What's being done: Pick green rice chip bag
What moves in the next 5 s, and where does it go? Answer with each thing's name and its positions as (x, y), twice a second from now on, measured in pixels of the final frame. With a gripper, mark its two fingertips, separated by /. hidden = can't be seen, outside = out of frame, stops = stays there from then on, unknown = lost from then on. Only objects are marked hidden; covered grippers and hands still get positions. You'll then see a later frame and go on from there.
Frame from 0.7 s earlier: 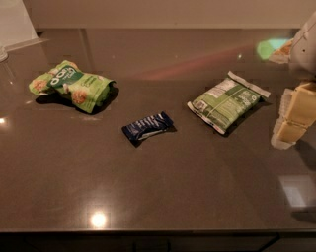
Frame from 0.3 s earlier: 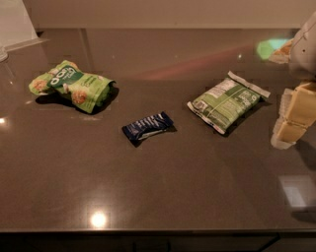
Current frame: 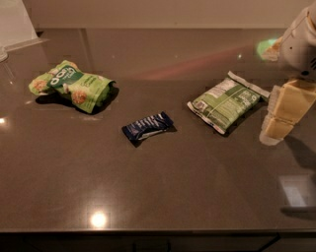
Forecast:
robot gripper: (267, 142)/(262, 57) (230, 128)/(237, 52) (196, 115)/(210, 51) (166, 105)/(184, 51) (143, 99)/(161, 51) (122, 96)/(142, 53) (105, 99)/(125, 57) (88, 101)/(108, 61) (77, 104)/(98, 65) (73, 105)/(92, 71) (76, 105)/(89, 78)

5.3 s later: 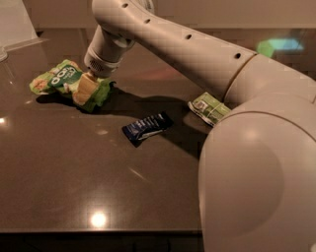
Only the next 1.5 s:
green rice chip bag: (74, 86) (76, 81) (78, 73) (73, 57)
robot gripper: (78, 103)/(87, 83) (82, 97)/(87, 86) (84, 86)/(88, 77) (84, 71)/(89, 62)

